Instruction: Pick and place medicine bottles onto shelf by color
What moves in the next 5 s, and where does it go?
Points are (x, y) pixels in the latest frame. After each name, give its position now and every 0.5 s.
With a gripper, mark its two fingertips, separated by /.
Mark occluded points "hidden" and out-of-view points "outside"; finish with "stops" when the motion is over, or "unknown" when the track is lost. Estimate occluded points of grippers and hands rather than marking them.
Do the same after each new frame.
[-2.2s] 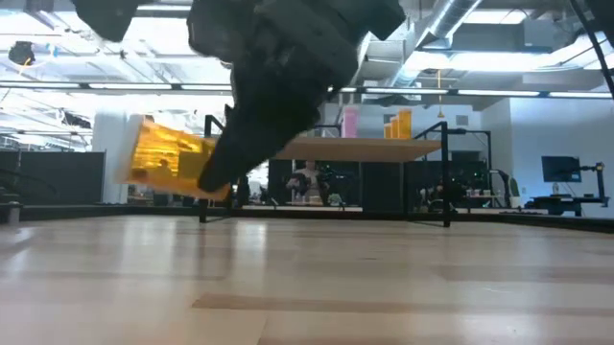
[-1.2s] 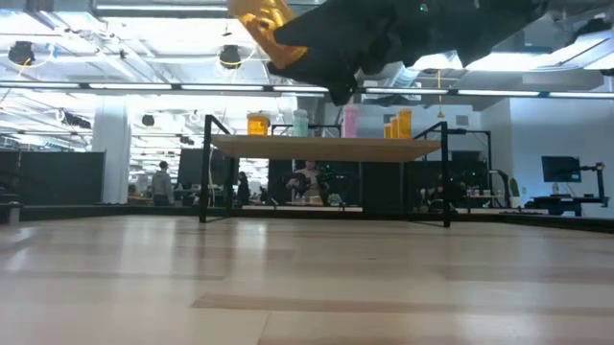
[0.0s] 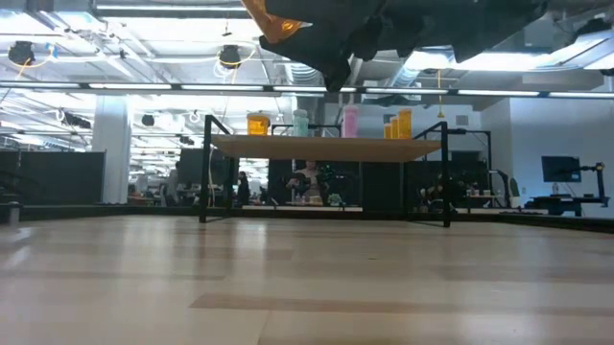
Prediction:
amber pill bottle with white cap: (265, 5) (265, 6) (265, 6) (259, 8) (249, 29) (249, 72) (253, 104) (249, 111) (251, 114) (253, 118) (254, 121)
robot's left gripper: outside outside outside outside (237, 36)/(233, 25) (240, 67)/(243, 60) (245, 100)/(249, 96) (242, 106)/(248, 100) (246, 117)/(252, 111) (246, 120)/(253, 113) (245, 96)/(252, 89)
robot's right gripper: (267, 8)/(263, 41) (267, 8)/(263, 42) (267, 9)/(263, 42) (269, 15)/(265, 60) (301, 9)/(294, 57) (310, 31)/(302, 75) (314, 23)/(304, 69) stops

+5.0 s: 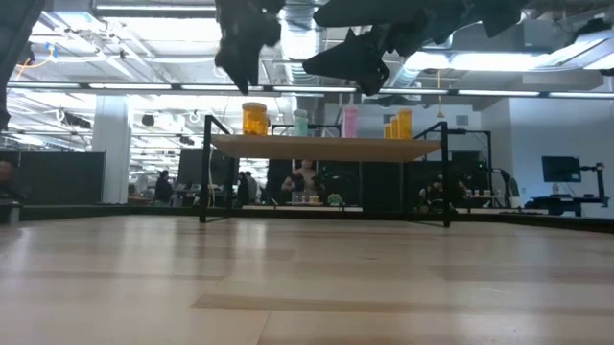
robot's left gripper: (245, 96)/(252, 89) (238, 9)/outside outside (159, 23)/(155, 12) (161, 20)/(157, 15) (146, 25)/(146, 25) (124, 17)/(124, 17) (117, 5)/(117, 5) (108, 10)/(108, 10) (92, 29)/(92, 29) (113, 44)/(113, 44)
robot's right gripper: (314, 21)/(305, 69) outside outside outside/(457, 22) outside/(496, 32) (517, 30)/(497, 47) (517, 54)/(516, 55) (500, 73)/(499, 73) stops

